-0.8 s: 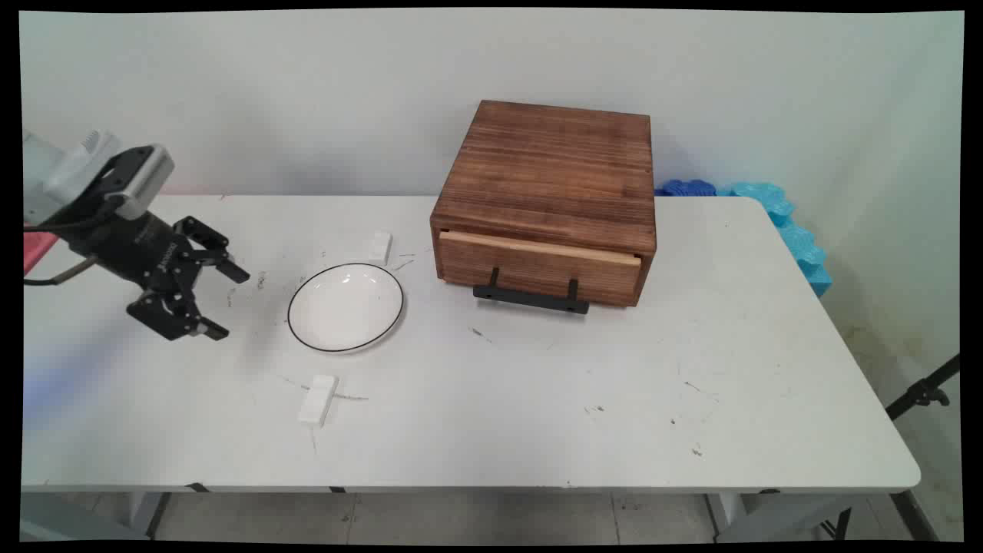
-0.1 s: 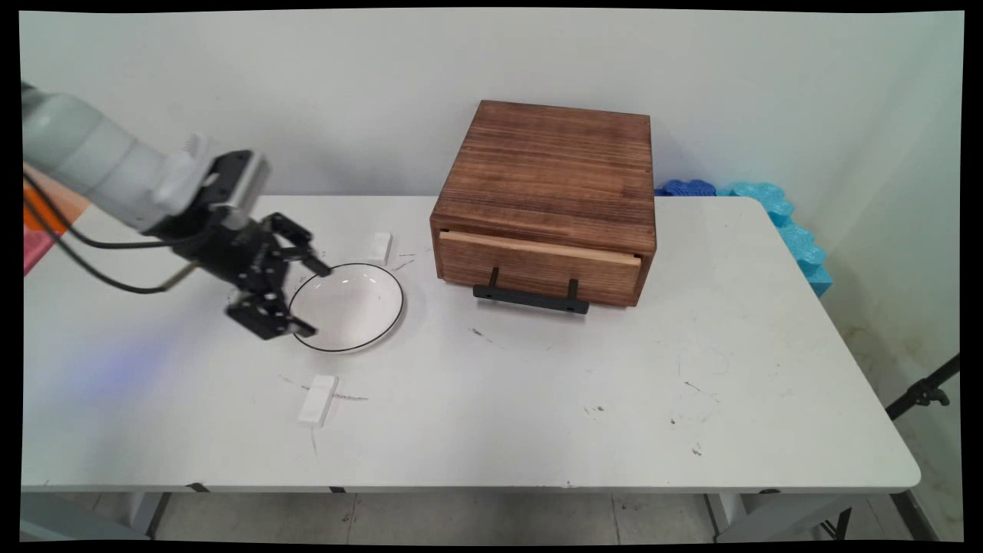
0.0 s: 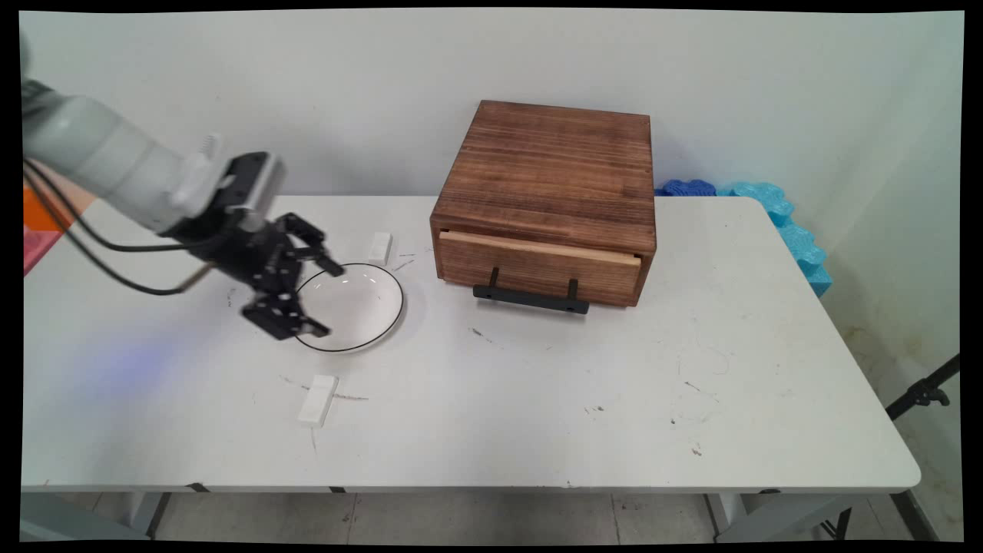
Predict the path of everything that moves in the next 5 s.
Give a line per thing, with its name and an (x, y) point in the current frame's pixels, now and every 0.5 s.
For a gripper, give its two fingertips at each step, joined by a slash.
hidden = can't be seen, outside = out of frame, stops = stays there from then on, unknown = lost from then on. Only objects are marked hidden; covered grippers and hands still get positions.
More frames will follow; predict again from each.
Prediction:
wooden drawer with black handle: (545, 217) (545, 217) (545, 217) (545, 217) (545, 217) (545, 217) (543, 227) (541, 242) (537, 265) (533, 287) (530, 309)
silver fork: hidden hidden hidden hidden hidden hidden hidden hidden (533, 293) (529, 317) (525, 342)
silver table knife: hidden hidden hidden hidden hidden hidden hidden hidden hidden (532, 250) (528, 269)
black robot gripper: (341, 272)/(327, 332) (419, 269)/(408, 330) (484, 267)/(475, 327) (510, 276)/(503, 334) (524, 284)/(518, 339) (530, 293)/(524, 348) (530, 307)/(525, 365) (528, 328)/(523, 390) (521, 359)/(515, 426) (514, 390)/(506, 461) (507, 421)/(498, 496)

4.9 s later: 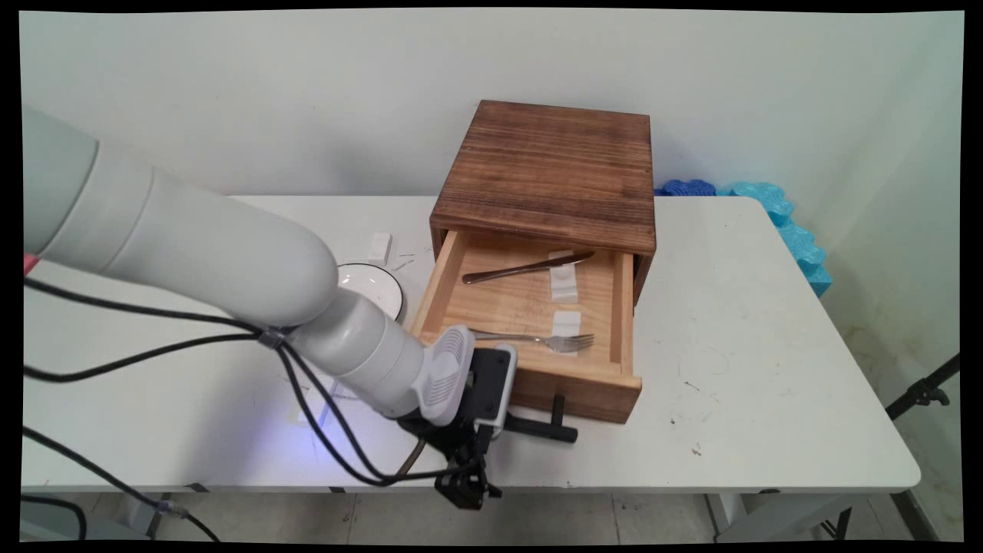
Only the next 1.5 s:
wooden drawer with black handle: (530, 307) (528, 323) (525, 339) (524, 350)
silver fork: (525, 339) (522, 356) (520, 372) (518, 383)
silver table knife: (528, 267) (526, 280) (524, 293) (522, 301)
black robot gripper: (508, 418)/(499, 493) (500, 439)/(489, 516) (491, 460)/(478, 538) (485, 475)/(472, 551)

